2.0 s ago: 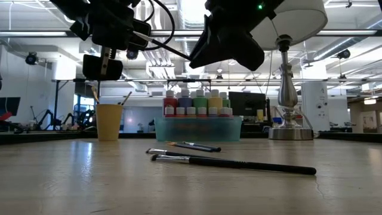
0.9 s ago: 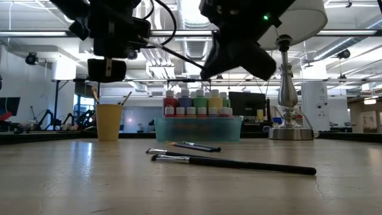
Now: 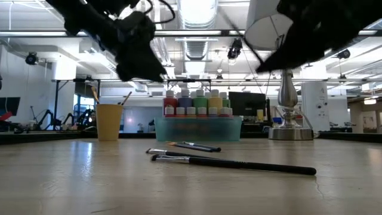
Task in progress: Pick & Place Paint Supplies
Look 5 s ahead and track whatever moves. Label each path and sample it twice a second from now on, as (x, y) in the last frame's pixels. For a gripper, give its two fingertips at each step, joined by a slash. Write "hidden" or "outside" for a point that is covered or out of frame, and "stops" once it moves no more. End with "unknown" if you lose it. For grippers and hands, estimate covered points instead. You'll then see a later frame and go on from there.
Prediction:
slim black brush with silver ferrule: (242, 37) (244, 0) (243, 0) (244, 0) (244, 0) (244, 0) (244, 0) (244, 0) (225, 2) (179, 19) (141, 39)
robot's left gripper: (159, 82)/(162, 74) (186, 7)/outside outside outside outside outside outside outside outside outside (147, 15)/(147, 15)
robot's right gripper: (256, 74)/(256, 74) (242, 22)/(242, 23) (237, 12)/(236, 12) (238, 14)/(238, 14) (238, 13)/(238, 13) (238, 14)/(238, 15) (238, 14)/(238, 14) (239, 15)/(238, 16) (243, 25)/(239, 35) (243, 46)/(243, 57) (243, 49)/(244, 59)

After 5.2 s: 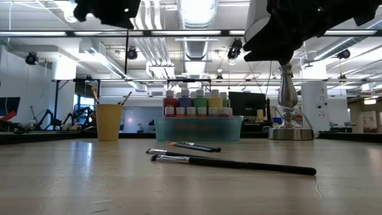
slim black brush with silver ferrule: (127, 47) (112, 66) (111, 81) (110, 94) (110, 104) (109, 115) stops
robot's left gripper: (132, 25)/(133, 25) (116, 46)/(117, 46) (113, 59)/(114, 59) (111, 76)/(112, 76) (112, 88)/(112, 88) (111, 93)/(115, 93) (129, 64)/(137, 62) outside outside outside outside
robot's right gripper: (243, 50)/(244, 59) (241, 51)/(243, 61) (241, 51)/(243, 61) (241, 52)/(243, 60) (241, 51)/(243, 61) (241, 52)/(243, 61) (242, 53)/(244, 63) (242, 53)/(244, 63) (241, 51)/(244, 63) (239, 50)/(241, 62) (206, 53)/(211, 67)

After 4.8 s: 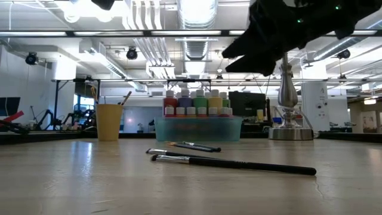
robot's left gripper: outside outside outside outside outside (154, 24)/(158, 17) (155, 26)/(158, 20) (154, 47)/(158, 43) (172, 89)/(175, 91) (180, 107)/(180, 109) (181, 119)/(178, 123)
robot's right gripper: (223, 56)/(226, 70) (185, 79)/(194, 86) (199, 108)/(208, 111) (202, 117)/(211, 119) (200, 120)/(210, 122) (207, 106)/(215, 109) (195, 120)/(205, 123) (219, 118)/(226, 118) (244, 97)/(250, 98) (260, 93)/(264, 95) (258, 91)/(262, 93)

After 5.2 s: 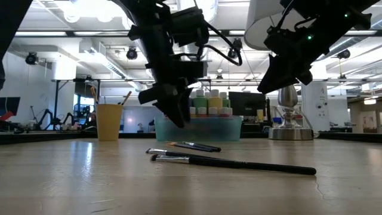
thick black brush with wide silver ferrule: (201, 146) (201, 146) (201, 146) (201, 146) (201, 146) (201, 146) (204, 146) (206, 146) (208, 146) stops
thin black paintbrush with orange bristles: (192, 146) (192, 146) (192, 146) (192, 146) (192, 146) (193, 146) (196, 146) (199, 145) (201, 145) stops
robot's left gripper: (185, 119)/(179, 125) (191, 118)/(185, 123) (188, 111)/(186, 116) (182, 74)/(183, 74) (152, 30)/(153, 26) (136, 46)/(136, 43) (135, 50)/(135, 47) (135, 52)/(135, 49) stops
robot's right gripper: (258, 91)/(261, 93) (258, 91)/(261, 92) (242, 85)/(245, 88) (212, 97)/(215, 101) (189, 123)/(196, 125) (188, 132)/(194, 134) (185, 144)/(194, 146) (191, 148)/(196, 148) (190, 148)/(198, 149) (194, 145)/(204, 146) (199, 146)/(206, 146)

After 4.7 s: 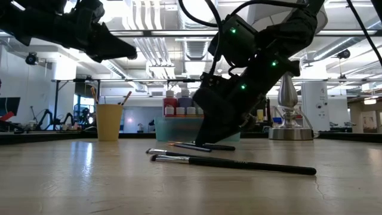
thick black brush with wide silver ferrule: (211, 146) (211, 145) (211, 145) (211, 145) (211, 145) (211, 145) (211, 145) (232, 144) stops
robot's right gripper: (198, 146)/(206, 146) (198, 144)/(204, 144) (187, 131)/(195, 132) (188, 132)/(194, 133) (185, 130)/(192, 131) (186, 131)/(192, 132) (186, 142)/(193, 143) (190, 143)/(191, 143) (186, 142)/(186, 142) (197, 122)/(200, 122) (221, 123)/(218, 122)

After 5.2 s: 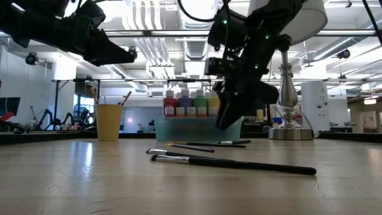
thick black brush with wide silver ferrule: (231, 143) (232, 143) (232, 143) (235, 140) (238, 138) (239, 135) (235, 131) (224, 136) (218, 141) stops
robot's left gripper: (133, 59)/(133, 57) (133, 60)/(132, 58) (132, 61)/(132, 59) (132, 61)/(132, 58) (132, 61)/(132, 59) (132, 61)/(132, 59) (133, 60)/(132, 59) (141, 73)/(142, 68) (162, 79)/(165, 75) (154, 67)/(158, 62) (144, 60)/(148, 56)
robot's right gripper: (220, 128)/(217, 127) (218, 143)/(215, 141) (218, 152)/(215, 149) (218, 149)/(218, 149) (218, 138)/(218, 138) (204, 123)/(204, 123) (202, 115)/(202, 115) (201, 93)/(201, 93) (206, 90)/(206, 90) (204, 121)/(202, 122) (190, 119)/(188, 118)

